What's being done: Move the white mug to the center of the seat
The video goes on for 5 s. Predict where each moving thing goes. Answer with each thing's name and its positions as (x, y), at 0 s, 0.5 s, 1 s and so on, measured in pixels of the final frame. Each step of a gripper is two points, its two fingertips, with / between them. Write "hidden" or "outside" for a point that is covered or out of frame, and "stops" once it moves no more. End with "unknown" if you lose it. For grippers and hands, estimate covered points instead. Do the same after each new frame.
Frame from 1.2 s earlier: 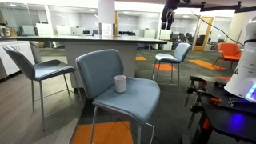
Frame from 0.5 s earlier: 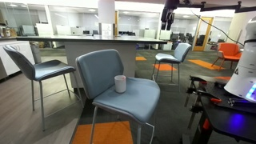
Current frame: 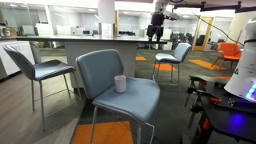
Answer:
white mug: (120, 84) (120, 84) (120, 84) (120, 84) (120, 84) (119, 83) (122, 81) (125, 79) (132, 78) (135, 80) (136, 83)
gripper: (157, 43)/(150, 43) (144, 58)/(135, 59) (136, 68)/(127, 69) (132, 75)/(122, 74) (128, 78)/(119, 78) (123, 79)/(120, 79) (122, 79)/(121, 80) (127, 76)/(126, 76) (137, 73)/(136, 73) (140, 75)/(139, 76) (141, 78)/(139, 78)

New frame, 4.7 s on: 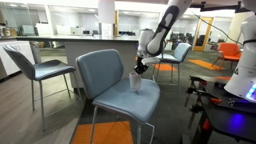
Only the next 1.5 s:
white mug: (135, 81) (136, 84) (137, 86) (137, 87)
gripper: (140, 76)/(139, 76) (141, 79)/(140, 80) (142, 82)/(141, 82) (142, 78)/(136, 79)

